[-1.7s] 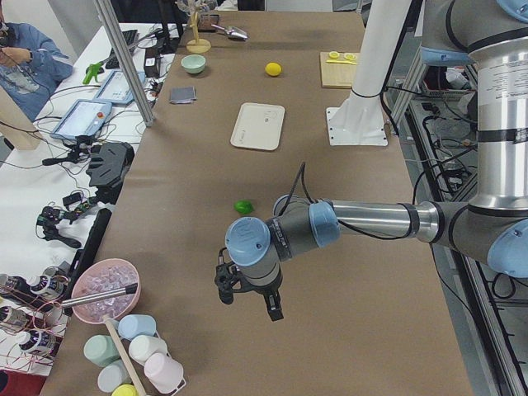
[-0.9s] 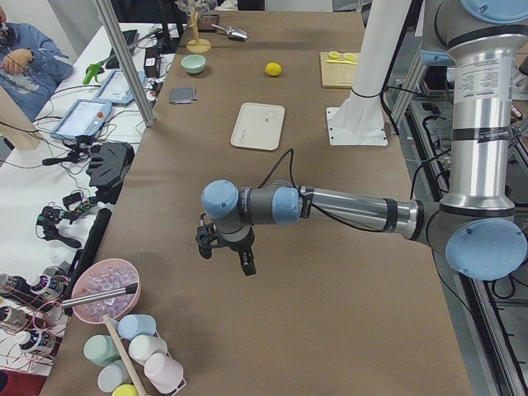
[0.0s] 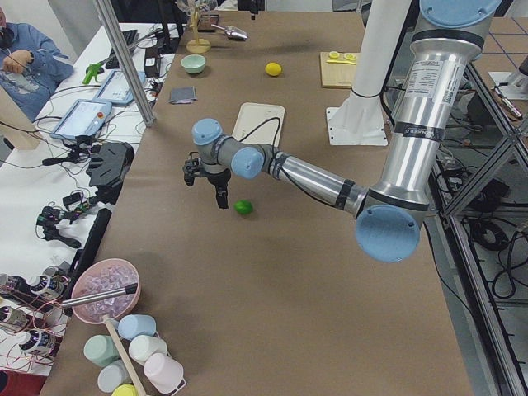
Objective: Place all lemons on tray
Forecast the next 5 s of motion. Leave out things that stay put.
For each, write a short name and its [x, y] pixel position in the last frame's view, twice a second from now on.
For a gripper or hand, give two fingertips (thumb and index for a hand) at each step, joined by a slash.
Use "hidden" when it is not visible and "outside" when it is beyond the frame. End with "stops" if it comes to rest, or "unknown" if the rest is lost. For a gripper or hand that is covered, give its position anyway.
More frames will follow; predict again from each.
green lime: [243, 207] [243, 207] [243, 207] [244, 207] [245, 205] [246, 204] [242, 190] [240, 171] [240, 149] [239, 131] [240, 130]
yellow lemon: [273, 69] [273, 69] [273, 69] [273, 70] [274, 70] [274, 71] [274, 71] hidden hidden hidden [257, 102]
left gripper: [224, 209]/[224, 204] [234, 207]/[234, 201] [242, 211]/[242, 203] [247, 215]/[246, 206] [248, 213]/[248, 204] [250, 211]/[249, 202] [246, 198]/[245, 189] [245, 177]/[244, 169] [245, 155]/[244, 148] [245, 135]/[244, 129] [246, 134]/[246, 129]
right gripper: [252, 20]/[253, 17] [255, 44]/[256, 41] [261, 61]/[262, 57] [267, 68]/[268, 64] [270, 70]/[271, 66] [273, 73]/[274, 68] [275, 75]/[275, 69] [271, 78]/[271, 72] [266, 82]/[265, 76] [260, 88]/[260, 83] [257, 106]/[257, 100]

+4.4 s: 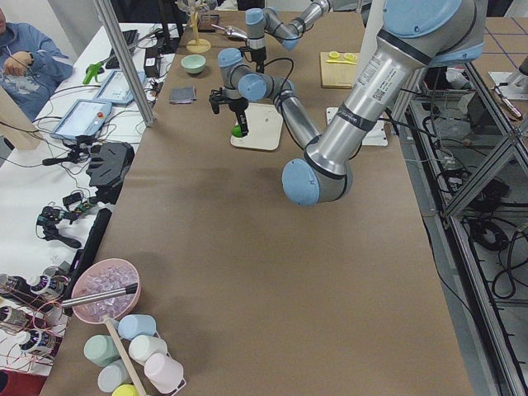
green lime: [239, 131] [240, 130] [244, 131] [247, 133] [250, 134] [253, 136] stops
left gripper: [245, 135]/[244, 130] [246, 135]/[246, 129] [249, 135]/[249, 129] [253, 135]/[253, 129] [257, 135]/[258, 129] [261, 135]/[262, 129] [257, 143]/[257, 137] [249, 178]/[250, 172] [250, 228]/[249, 223] [257, 252]/[256, 246] [265, 276]/[263, 270]
right gripper: [261, 86]/[261, 80] [258, 103]/[258, 97] [257, 109]/[257, 103] [256, 97]/[256, 92] [253, 66]/[253, 61] [251, 35]/[251, 31] outside outside outside outside outside
hand on the left: [16, 62]/[23, 68] [16, 62]/[23, 68] [16, 62]/[23, 68] [16, 61]/[22, 67] [14, 59]/[20, 65] [13, 57]/[18, 63] [11, 55]/[16, 60] stops
hand on the right: [14, 56]/[10, 62] [14, 56]/[10, 62] [14, 56]/[10, 62] [13, 55]/[9, 61] [11, 54]/[6, 58] [8, 52]/[4, 56] [7, 50]/[2, 53] stops

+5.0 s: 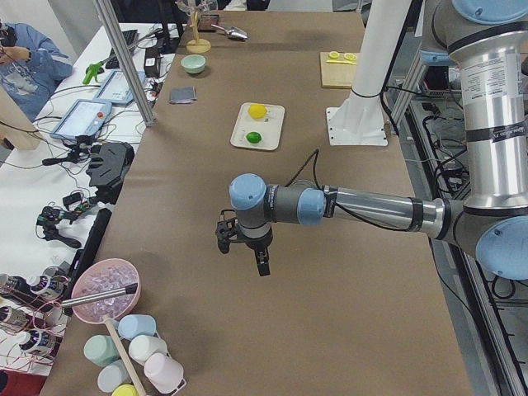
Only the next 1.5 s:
left gripper: [265, 276]/[263, 270] [264, 291]/[262, 286] [263, 307]/[261, 302] [262, 321]/[260, 315]

